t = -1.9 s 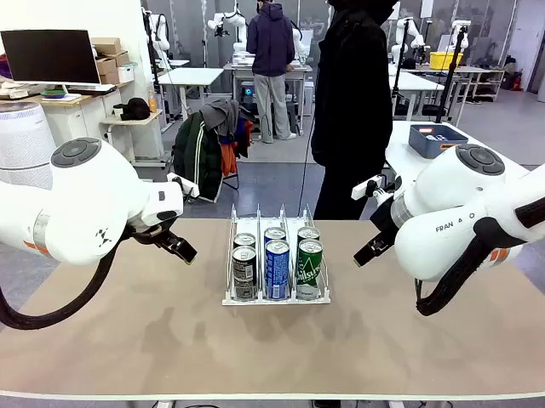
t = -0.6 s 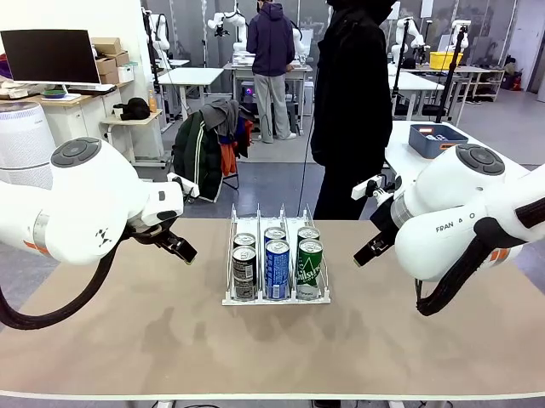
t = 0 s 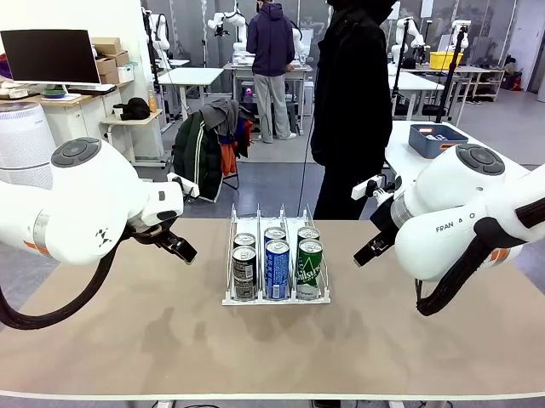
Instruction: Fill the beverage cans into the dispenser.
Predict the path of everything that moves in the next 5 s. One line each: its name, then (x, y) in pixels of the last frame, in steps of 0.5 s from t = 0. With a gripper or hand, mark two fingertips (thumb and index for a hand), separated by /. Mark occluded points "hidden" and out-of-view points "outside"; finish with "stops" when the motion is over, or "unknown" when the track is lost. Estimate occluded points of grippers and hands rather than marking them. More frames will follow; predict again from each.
robot's right gripper: (385, 243)/(360, 260) (376, 233)/(356, 253) (404, 180)/(389, 194) (417, 147)/(405, 155) (415, 151)/(402, 161) (416, 150)/(402, 160) (419, 125)/(409, 138) (435, 92)/(430, 101) (444, 81)/(438, 85) (442, 81)/(436, 86) (444, 71)/(435, 75)

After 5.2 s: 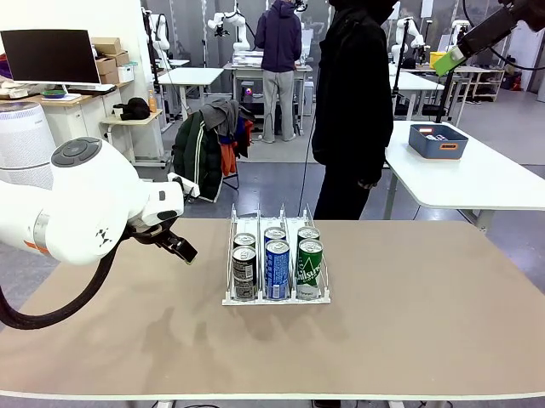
robot's left gripper: (190, 260)/(163, 243) (190, 260)/(163, 243) (190, 260)/(163, 243) (192, 263)/(166, 246) (157, 224)/(141, 209) (117, 178)/(104, 163) (117, 183)/(108, 169) (44, 111)/(71, 111) (59, 50)/(58, 35) (69, 73)/(59, 56) (69, 66)/(59, 49)

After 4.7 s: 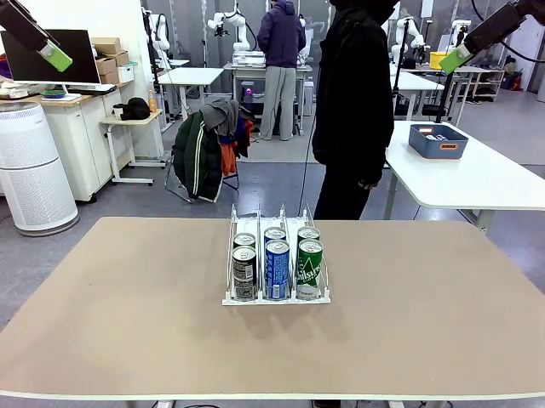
robot's left gripper: (68, 68)/(59, 50) (69, 67)/(59, 49) (70, 64)/(59, 47) (79, 52)/(65, 41) (80, 55)/(65, 45) (79, 54)/(64, 43) (84, 36)/(66, 23) (88, 38)/(71, 26) stops
robot's right gripper: (455, 65)/(442, 69) (455, 65)/(442, 69) (455, 65)/(442, 69) (455, 65)/(442, 69) (455, 65)/(442, 69) (455, 65)/(442, 69) (455, 65)/(442, 69) (455, 65)/(442, 69) (455, 65)/(442, 69) (455, 64)/(443, 69) (460, 37)/(448, 43)

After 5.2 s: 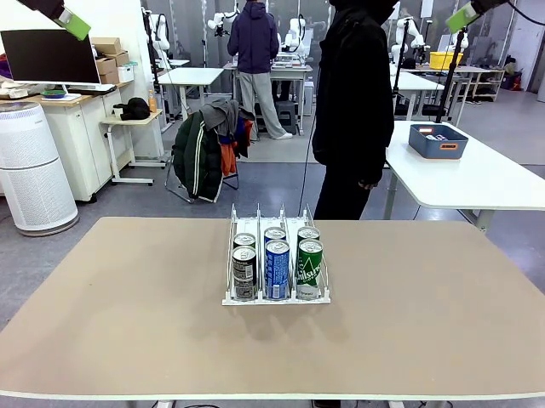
robot's left gripper: (88, 36)/(71, 24) (91, 37)/(75, 25) (94, 37)/(78, 25) (94, 37)/(78, 25) (94, 37)/(78, 25) (94, 37)/(78, 24) (92, 67)/(81, 52) stops
robot's right gripper: (462, 23)/(448, 29) (461, 10)/(443, 18) (462, 11)/(443, 20) (462, 10)/(444, 19) (462, 11)/(443, 20) (464, 15)/(445, 18) (489, 15)/(472, 18) (506, 54)/(492, 58) (506, 53)/(493, 57) (490, 48)/(477, 55) (486, 38)/(472, 46)

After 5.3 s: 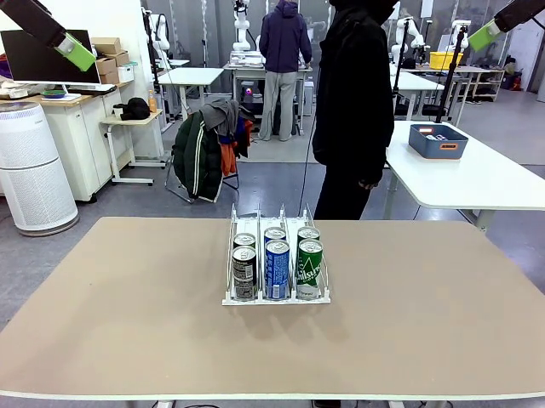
blue plastic basket: (438, 141) (438, 141) (438, 141) (438, 141) (438, 141) (438, 141) (438, 141) (438, 141) (438, 141) (437, 135) (434, 119)
hand on the left: (375, 184)/(369, 188) (374, 184)/(368, 188) (374, 184)/(368, 188) (374, 184)/(368, 188) (374, 184)/(368, 188) (374, 184)/(368, 188) (374, 184)/(368, 188) (374, 184)/(368, 188) (386, 157)/(384, 162) (404, 124)/(406, 132) (417, 108)/(422, 118)
robot's right gripper: (484, 39)/(470, 47) (485, 39)/(471, 46) (485, 35)/(471, 43) (483, 23)/(469, 28) stops

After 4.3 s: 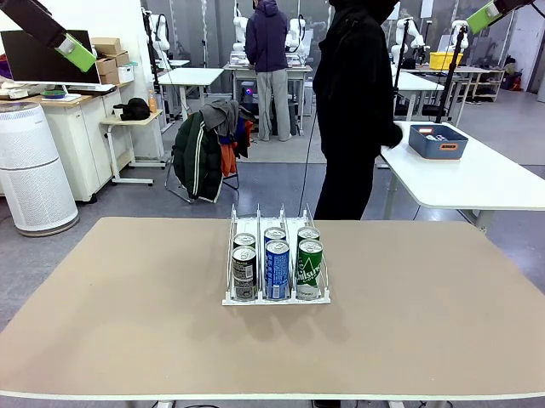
blue plastic basket: (438, 141) (435, 126) (433, 110) (427, 99) (416, 102) (381, 112) (330, 123) (286, 132) (279, 133) (281, 138) (283, 140)
hand on the left: (399, 130)/(400, 137) (412, 114)/(416, 124) (425, 99)/(431, 111) (422, 88)/(430, 101) (398, 91)/(406, 105) (349, 97)/(354, 112) (288, 103)/(287, 120) (245, 110)/(238, 124) (237, 113)/(230, 126) (239, 116)/(232, 129) (240, 121)/(232, 135)
hand on the right: outside outside outside (400, 83)/(404, 82) (411, 89)/(417, 86) (394, 99)/(402, 97) (357, 111)/(367, 112) (324, 118)/(334, 119) (317, 120)/(327, 121) (320, 124)/(333, 130) (322, 124)/(335, 138)

